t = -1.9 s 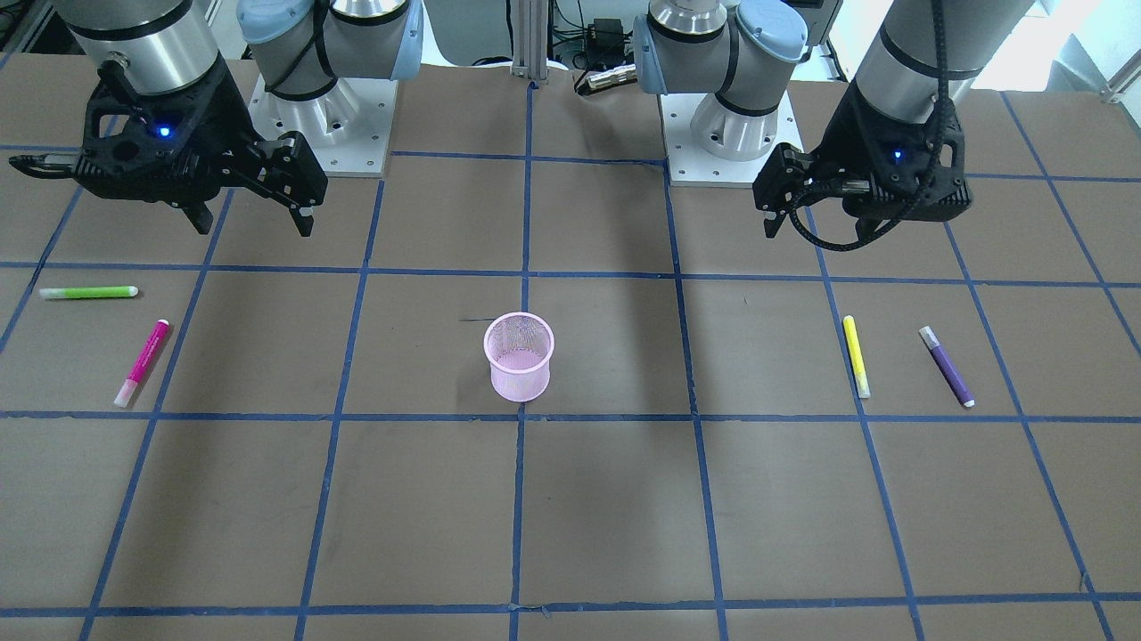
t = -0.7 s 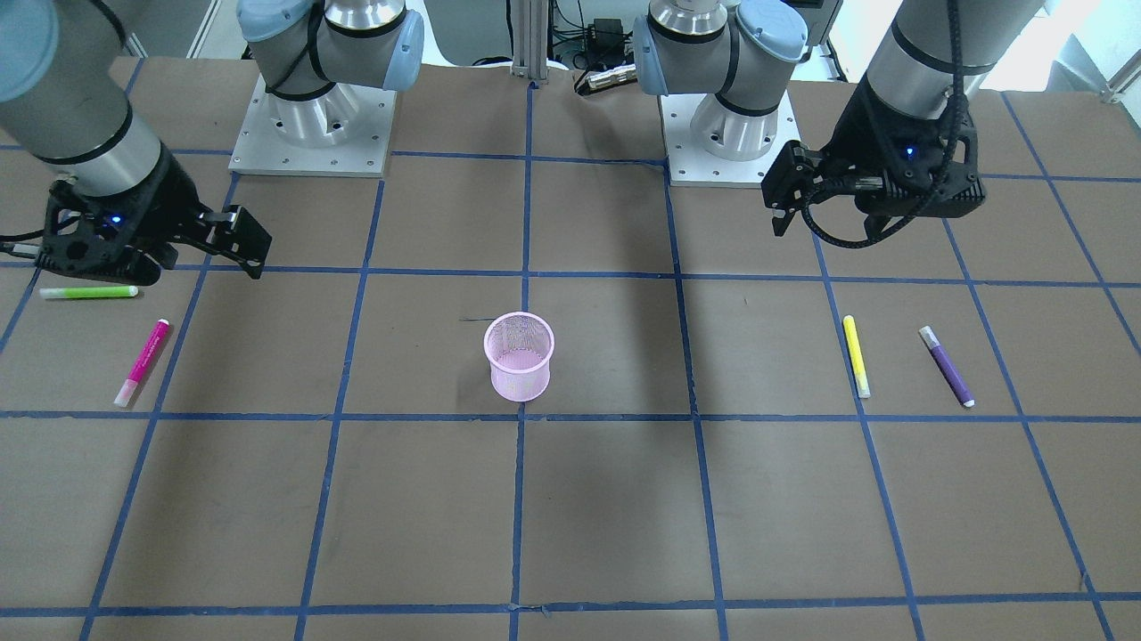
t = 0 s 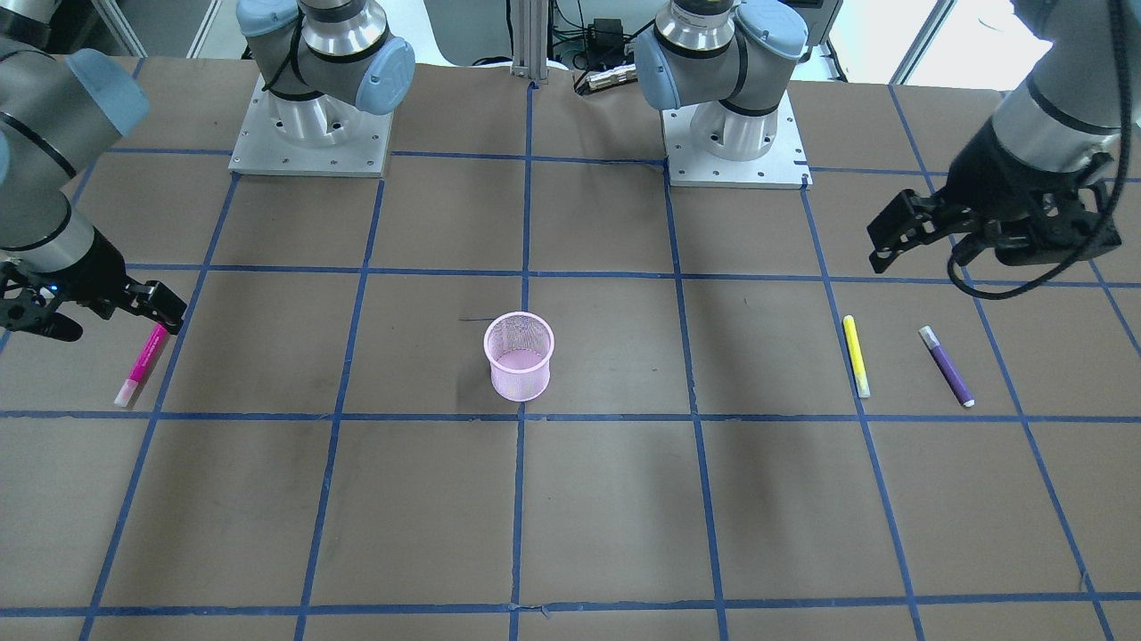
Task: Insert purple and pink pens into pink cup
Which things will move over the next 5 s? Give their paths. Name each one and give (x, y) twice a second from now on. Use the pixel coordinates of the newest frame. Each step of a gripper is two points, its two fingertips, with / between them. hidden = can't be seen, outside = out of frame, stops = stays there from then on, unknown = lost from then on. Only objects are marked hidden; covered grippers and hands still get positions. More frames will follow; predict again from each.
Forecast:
pink pen: (143, 363) (143, 363) (143, 363) (143, 363) (178, 350) (228, 330) (278, 311) (368, 316) (478, 334) (540, 334) (546, 314)
purple pen: (947, 365) (947, 365) (947, 365) (947, 365) (947, 365) (947, 365) (947, 365) (946, 363) (944, 361) (966, 358) (1014, 356)
robot's left gripper: (950, 263)/(874, 269) (1037, 291)/(978, 310) (1032, 318)/(982, 341) (1006, 362)/(960, 385) (997, 385)/(951, 403) (984, 391)/(944, 406) (968, 395)/(950, 402) (964, 394)/(947, 400) (959, 392)/(948, 397) (978, 385)/(969, 388) (1046, 385)/(1036, 389)
robot's right gripper: (175, 326)/(112, 312) (180, 340)/(122, 325) (175, 339)/(123, 325) (170, 338)/(137, 329) (161, 334)/(149, 331) (144, 306)/(132, 303) (262, 275)/(251, 271) (448, 276)/(440, 271) (549, 308)/(542, 301) (575, 303)/(569, 294) (581, 272)/(575, 264)

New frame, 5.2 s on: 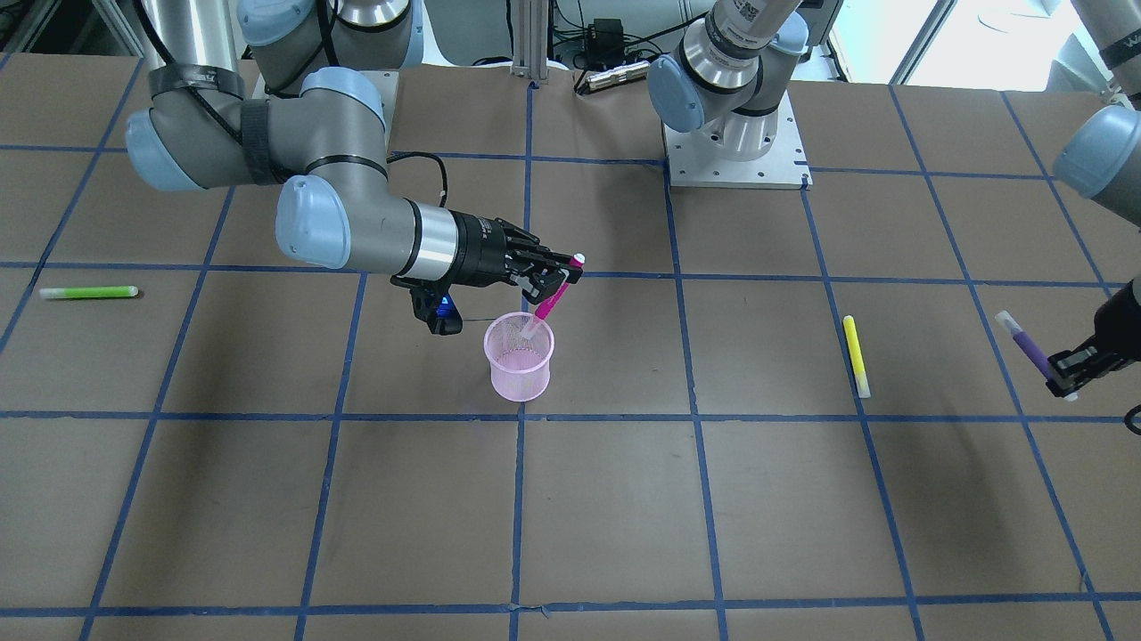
pink pen: (549, 304) (540, 320) (531, 335) (523, 350) stops
purple pen: (1036, 354) (988, 359) (939, 364) (891, 368) (805, 361) (718, 353) (641, 348) (595, 349) (559, 351) (542, 351) (530, 353)
robot's left gripper: (1062, 388)/(1051, 392) (1059, 393)/(1047, 397) (1028, 402)/(1015, 406) (927, 400)/(914, 406) (805, 385)/(792, 390) (725, 381)/(711, 386) (658, 374)/(645, 379) (609, 372)/(596, 378) (579, 380)/(566, 386) (561, 374)/(550, 380) (548, 373)/(536, 379)
robot's right gripper: (577, 273)/(571, 265) (572, 285)/(566, 277) (559, 309)/(541, 284) (515, 345)/(478, 305) (393, 327)/(329, 296) (249, 302)/(160, 282) (257, 305)/(157, 290) (282, 306)/(183, 300) stops

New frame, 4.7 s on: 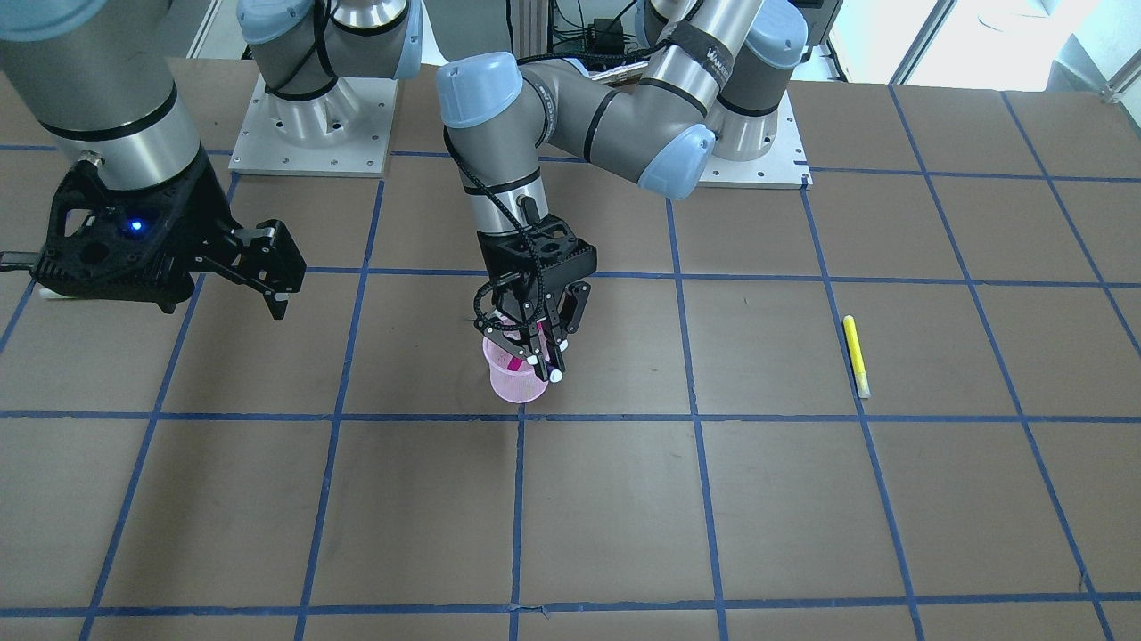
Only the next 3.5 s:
purple pen: (537, 351) (526, 354) (517, 358) stops
robot's left gripper: (556, 372)/(544, 378) (541, 371)/(530, 377) (538, 367)/(515, 377) (561, 347)/(491, 372) (650, 354)/(572, 370) (752, 325)/(671, 338) (808, 292)/(723, 286) (832, 258)/(749, 245)
robot's right gripper: (278, 311)/(179, 305) (282, 311)/(183, 305) (290, 310)/(193, 306) (290, 311)/(194, 307) (301, 308)/(206, 304) (316, 306)/(223, 303) stops

